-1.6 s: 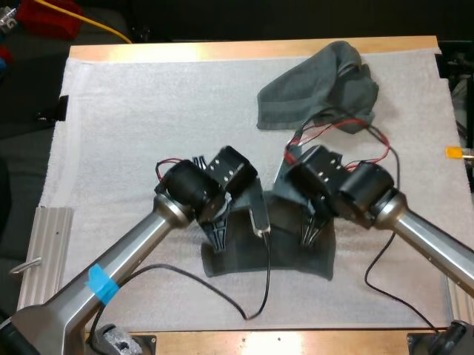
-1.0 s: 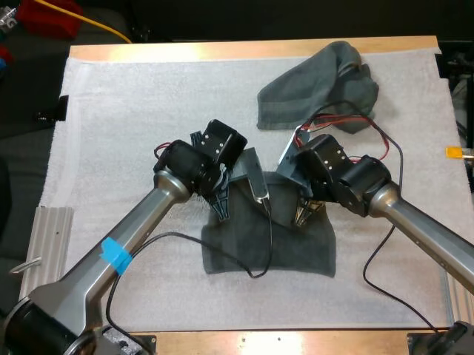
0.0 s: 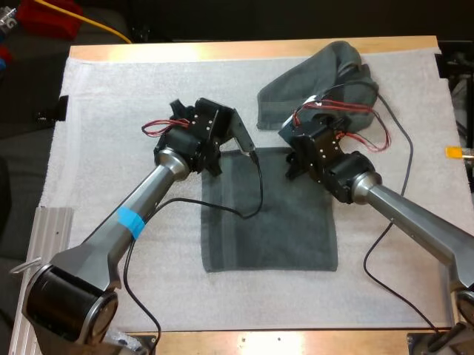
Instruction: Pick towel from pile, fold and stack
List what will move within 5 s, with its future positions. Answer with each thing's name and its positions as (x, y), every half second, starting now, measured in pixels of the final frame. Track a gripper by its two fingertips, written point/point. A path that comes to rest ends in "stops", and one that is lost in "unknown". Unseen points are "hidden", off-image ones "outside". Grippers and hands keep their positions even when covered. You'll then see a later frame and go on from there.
robot's left gripper: (192, 113)/(215, 137) (174, 122)/(205, 141) (163, 152)/(202, 164) (171, 198)/(211, 211) (168, 239)/(208, 249) (146, 266)/(184, 271) (160, 287)/(195, 290) (174, 286)/(208, 289) (176, 288)/(210, 290) stops
robot's right gripper: (305, 143)/(322, 111) (316, 142)/(342, 111) (329, 167)/(362, 138) (343, 202)/(378, 176) (362, 226)/(400, 203) (368, 246)/(405, 224) (361, 275)/(395, 258) (337, 278)/(366, 269) (329, 271)/(355, 271) (323, 263)/(347, 267) (315, 254)/(337, 260)

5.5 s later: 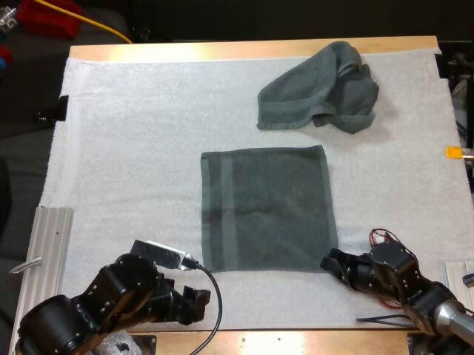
dark gray towel: (268, 210) (268, 210) (268, 211) (268, 211) (268, 211) (268, 212) (267, 217) (267, 228) (268, 238) (270, 224) (270, 211)
robot's left gripper: (179, 289)/(213, 293) (194, 287)/(225, 284) (196, 265)/(223, 254) (204, 267)/(230, 255) (221, 267)/(244, 253) (224, 266)/(227, 265) (216, 267)/(217, 267) (213, 271)/(214, 271) (214, 288)/(215, 288) (216, 260)/(217, 260) (222, 216)/(223, 216)
robot's right gripper: (325, 261)/(329, 262) (327, 261)/(328, 262) (326, 263)/(326, 263) (326, 263)/(326, 263) (326, 263)/(326, 263) (326, 263)/(326, 263) (317, 253)/(318, 253) (328, 252)/(329, 252) (327, 282)/(328, 282) (332, 252)/(333, 252) (330, 220)/(331, 220)

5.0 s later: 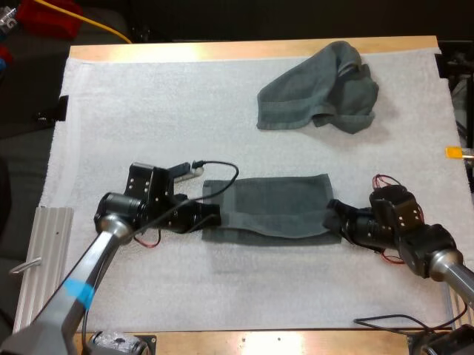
robot's left gripper: (222, 216)/(223, 216) (220, 206)/(221, 206) (220, 202)/(220, 202) (217, 190)/(236, 176) (222, 169)/(240, 158) (208, 179)/(229, 172) (191, 210)/(216, 206) (185, 225)/(210, 221) (180, 237)/(207, 233) (180, 242)/(206, 237) (180, 242)/(206, 237)
robot's right gripper: (330, 220)/(331, 220) (317, 200)/(318, 200) (317, 194)/(318, 194) (305, 171)/(322, 179) (299, 158)/(318, 161) (306, 173)/(328, 171) (322, 197)/(352, 189) (346, 200)/(379, 194) (360, 198)/(387, 196) (343, 203)/(364, 201) (331, 197)/(347, 196)

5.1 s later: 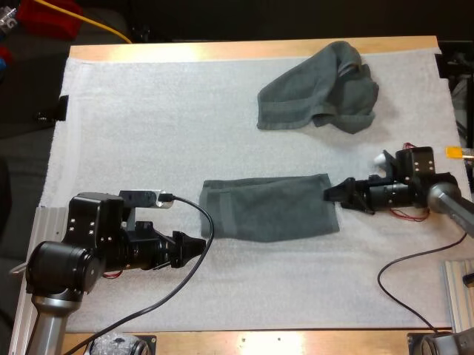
dark gray towel: (268, 209) (270, 209) (271, 210) (297, 208) (310, 206) (301, 206) (292, 208) (285, 210) stops
robot's right gripper: (327, 199)/(343, 197) (303, 208)/(319, 206) (305, 209)/(311, 209) (343, 208)/(345, 208) (358, 193)/(360, 192) (308, 189)/(309, 189) (287, 201)/(288, 200) (280, 206)/(282, 206) (256, 207)/(275, 204) (247, 214)/(265, 210) (242, 225)/(261, 218)

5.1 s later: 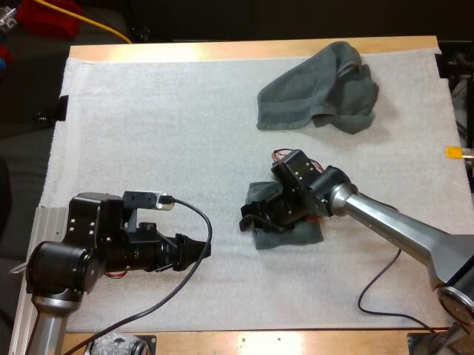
robot's left gripper: (186, 244)/(211, 241) (186, 244)/(211, 241) (189, 227)/(213, 227) (197, 208)/(221, 204) (217, 201)/(240, 192) (232, 209)/(256, 197) (234, 214)/(257, 201) (253, 221)/(275, 208) (270, 226)/(292, 210) (282, 224)/(301, 209) (280, 221)/(282, 221)
robot's right gripper: (242, 225)/(262, 218) (252, 201)/(275, 189) (281, 202)/(315, 184) (291, 210)/(324, 190) (291, 210)/(324, 190) (292, 210)/(325, 189) (293, 209)/(326, 189) (293, 209)/(326, 189) (293, 209)/(326, 189) (295, 211)/(329, 190) (296, 211)/(329, 191)

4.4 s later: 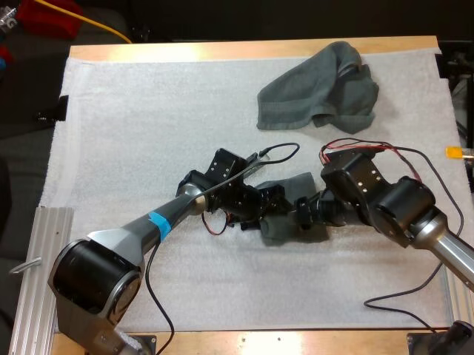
dark gray towel: (290, 210) (285, 214) (241, 208) (183, 200) (138, 199) (120, 199) (118, 200) (115, 200) stops
robot's left gripper: (280, 225)/(302, 207) (284, 221)/(286, 219) (241, 209)/(242, 209) (176, 195)/(177, 194) (123, 199)/(124, 198) (102, 195)/(116, 192) (58, 187)/(88, 183) (91, 178)/(124, 169) (100, 208)/(133, 197) (101, 210)/(133, 200) (106, 218)/(138, 208)

